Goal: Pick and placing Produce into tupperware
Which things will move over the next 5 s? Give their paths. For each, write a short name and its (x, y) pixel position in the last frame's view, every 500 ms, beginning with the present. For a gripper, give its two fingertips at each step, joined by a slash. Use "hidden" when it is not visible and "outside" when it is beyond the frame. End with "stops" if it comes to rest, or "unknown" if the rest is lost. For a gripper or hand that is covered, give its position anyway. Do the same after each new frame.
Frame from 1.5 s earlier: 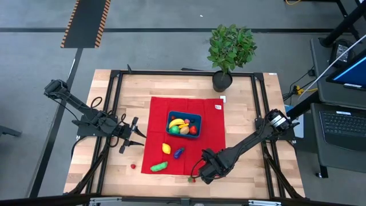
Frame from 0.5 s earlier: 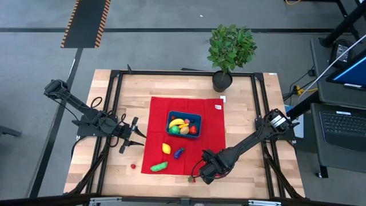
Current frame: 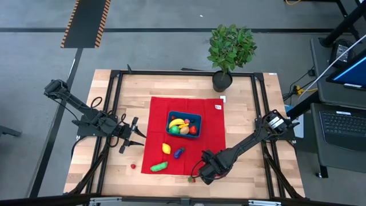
orange toy fruit: hidden hidden hidden hidden hidden (204, 134) (182, 146) (178, 149) (193, 139) (204, 130) (204, 124)
robot's right gripper: (211, 173)/(218, 166) (212, 173)/(219, 167) (212, 173)/(219, 166) (214, 173)/(220, 166) (210, 161)/(215, 153) (202, 139)/(208, 130) (177, 152)/(181, 142) (171, 155)/(174, 145) (190, 143)/(192, 133) (199, 136)/(202, 127) (199, 126)/(203, 118)

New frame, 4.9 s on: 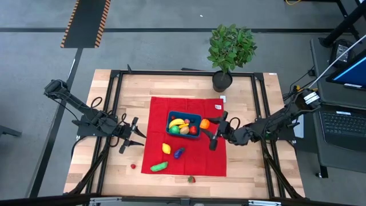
orange toy fruit: (205, 124) (199, 122) (194, 120) (189, 119) (189, 120) (189, 121) (190, 122) (192, 123) (194, 125) hidden hidden
robot's right gripper: (200, 128)/(204, 119) (192, 122)/(195, 114) (186, 120)/(189, 111) (186, 121)/(188, 112) (184, 124)/(186, 115) (187, 124)/(189, 116) (191, 125)/(194, 117) (191, 124)/(194, 116) (182, 124)/(184, 115) (176, 134)/(178, 124) (183, 139)/(182, 129)

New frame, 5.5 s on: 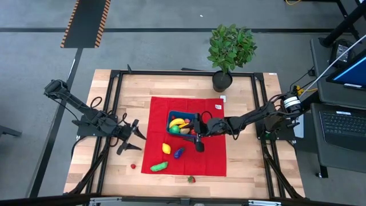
robot's left gripper: (147, 140)/(142, 149) (142, 145)/(138, 154) (138, 156)/(136, 166) (131, 161)/(129, 171) (130, 163)/(129, 173) (133, 162)/(133, 173) (133, 160)/(133, 170) (134, 160)/(134, 169) (135, 160)/(135, 168) (136, 162)/(136, 165) (137, 161)/(137, 164)

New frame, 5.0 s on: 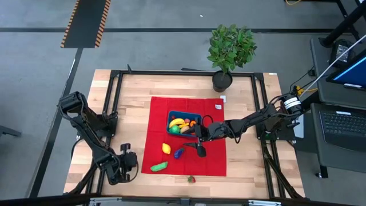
small red strawberry: hidden (142, 156) (141, 148) (146, 146) (155, 136) (168, 123) (174, 120) hidden hidden hidden hidden
robot's left gripper: (137, 161)/(137, 164) (145, 154)/(145, 157) (144, 146)/(144, 149) (148, 146)/(147, 149) (158, 136)/(157, 139) (170, 123)/(169, 126) (177, 119)/(177, 122) (176, 121)/(175, 124) (177, 117)/(176, 120) (175, 115)/(174, 120) (177, 118)/(175, 124)
robot's right gripper: (183, 145)/(183, 134) (183, 145)/(182, 134) (184, 145)/(182, 134) (187, 146)/(186, 136) (200, 142)/(198, 132) stops

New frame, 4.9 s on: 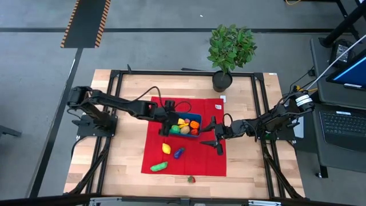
robot's left gripper: (177, 116)/(176, 122) (167, 124)/(166, 130) (162, 133)/(160, 139) (162, 132)/(160, 141) (162, 130)/(160, 141) (167, 137)/(162, 147) (169, 143)/(161, 150) (168, 146)/(160, 152) (169, 145)/(162, 151) (170, 147)/(162, 153) (169, 150)/(162, 155)

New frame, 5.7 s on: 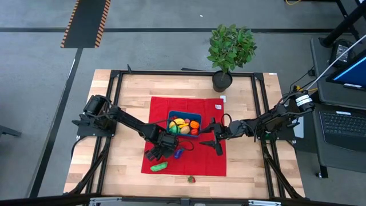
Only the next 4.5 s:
yellow lemon: hidden hidden hidden (168, 144) (162, 137) (158, 131) (160, 128) (166, 121) (169, 113) (175, 114)
robot's left gripper: (167, 149)/(162, 153) (167, 148)/(162, 154) (169, 147)/(164, 153) (171, 141)/(166, 148) (164, 130)/(160, 138) (163, 131)/(159, 138) (165, 122)/(163, 130) (170, 118)/(169, 126) (172, 109)/(173, 117) (178, 111)/(178, 119)

